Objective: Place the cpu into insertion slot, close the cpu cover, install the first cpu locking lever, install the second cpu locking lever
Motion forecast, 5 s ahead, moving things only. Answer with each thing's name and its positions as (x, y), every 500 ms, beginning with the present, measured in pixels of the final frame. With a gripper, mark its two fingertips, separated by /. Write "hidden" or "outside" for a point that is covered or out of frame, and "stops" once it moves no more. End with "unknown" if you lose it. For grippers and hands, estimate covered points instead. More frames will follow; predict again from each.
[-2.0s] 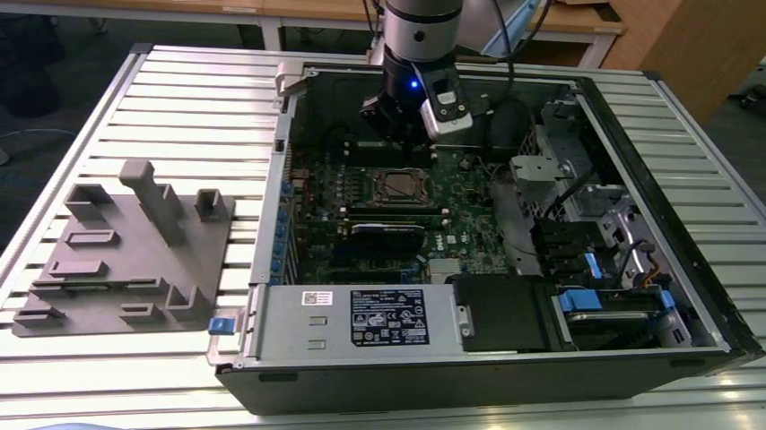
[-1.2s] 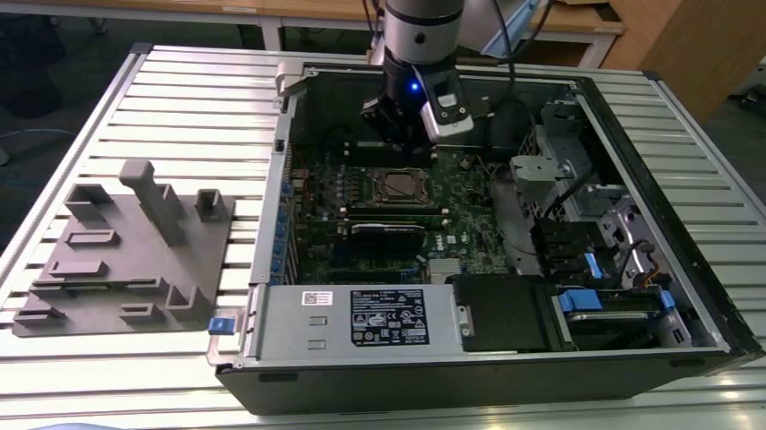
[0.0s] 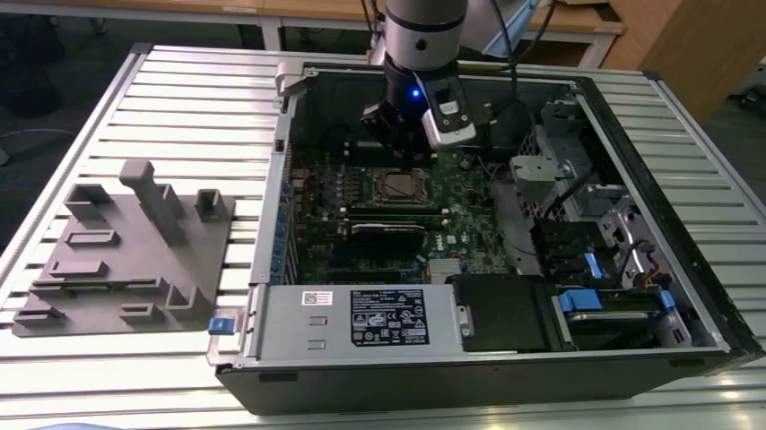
gripper: (409, 167)/(408, 167) (409, 167)/(408, 167) (409, 166)/(408, 166) (409, 165)/(409, 165) (409, 164)/(409, 164) (409, 164)/(409, 164) (409, 165)/(409, 165) (410, 167)/(409, 167) (409, 172)/(409, 172) (409, 176)/(408, 176) (407, 183)/(406, 183)

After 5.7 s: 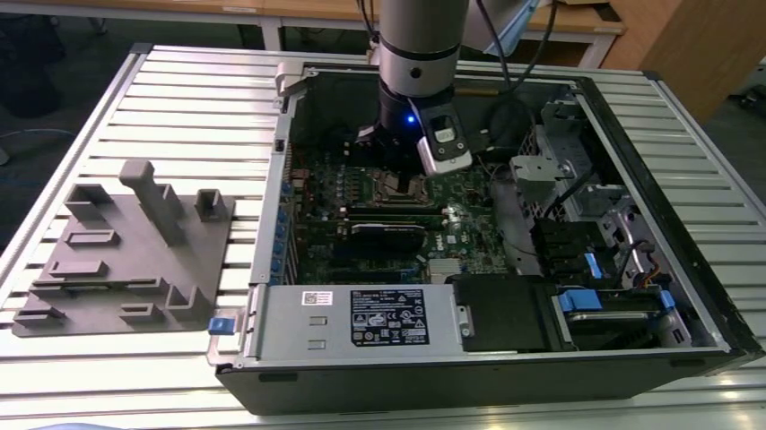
gripper: (405, 187)/(404, 187) (404, 189)/(403, 189) (402, 191)/(402, 191) (402, 191)/(402, 191) (402, 192)/(401, 192) (401, 192)/(400, 192) (393, 197)/(393, 197) stops

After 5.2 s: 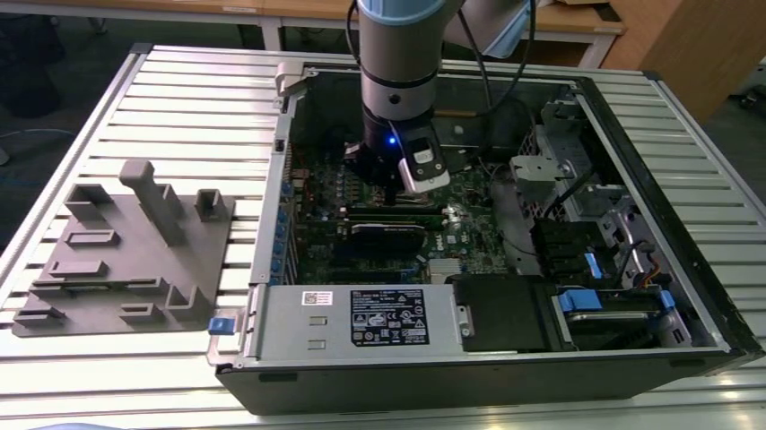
gripper: (392, 200)/(391, 200) (390, 201)/(390, 201) (386, 201)/(386, 201) (383, 203)/(382, 203) (382, 203)/(381, 203) (381, 204)/(381, 204) (379, 205)/(379, 205) stops

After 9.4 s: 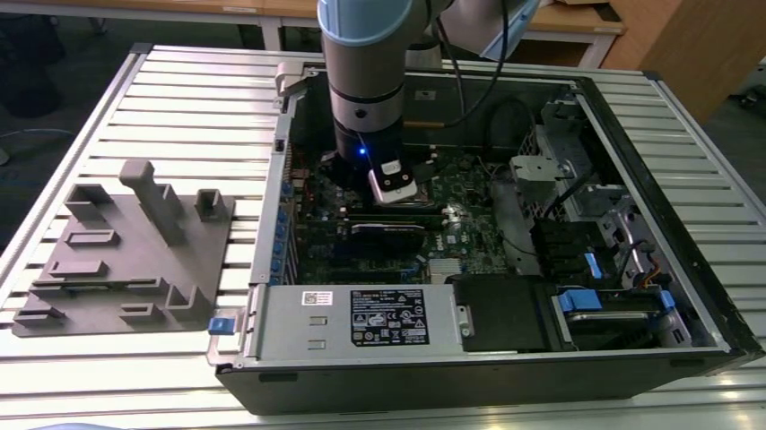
gripper: (370, 204)/(370, 204) (370, 203)/(370, 203) (370, 197)/(370, 197) (370, 194)/(370, 194) (370, 189)/(370, 189) (371, 180)/(371, 180) (372, 177)/(372, 177) (375, 175)/(375, 175) (382, 175)/(382, 175) (389, 175)/(389, 175) (393, 177)/(393, 177)

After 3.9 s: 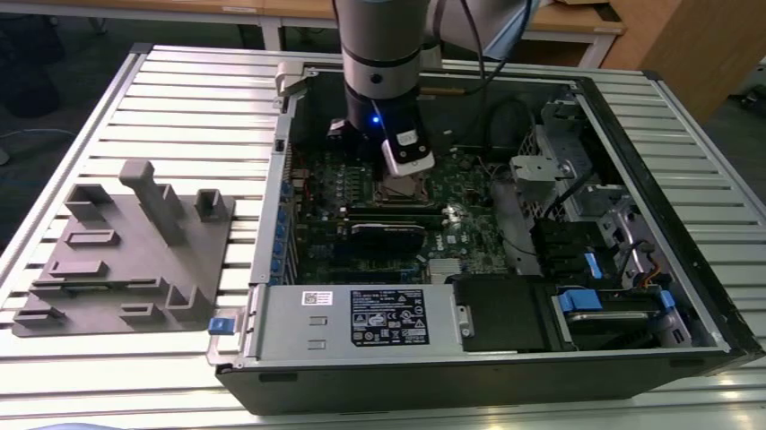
gripper: (380, 175)/(380, 175) (388, 175)/(387, 175) (393, 177)/(392, 177) (394, 181)/(393, 181) (394, 184)/(393, 184) (390, 188)/(390, 188) (385, 193)/(385, 192) (380, 197)/(380, 197) (376, 201)/(376, 201) stops

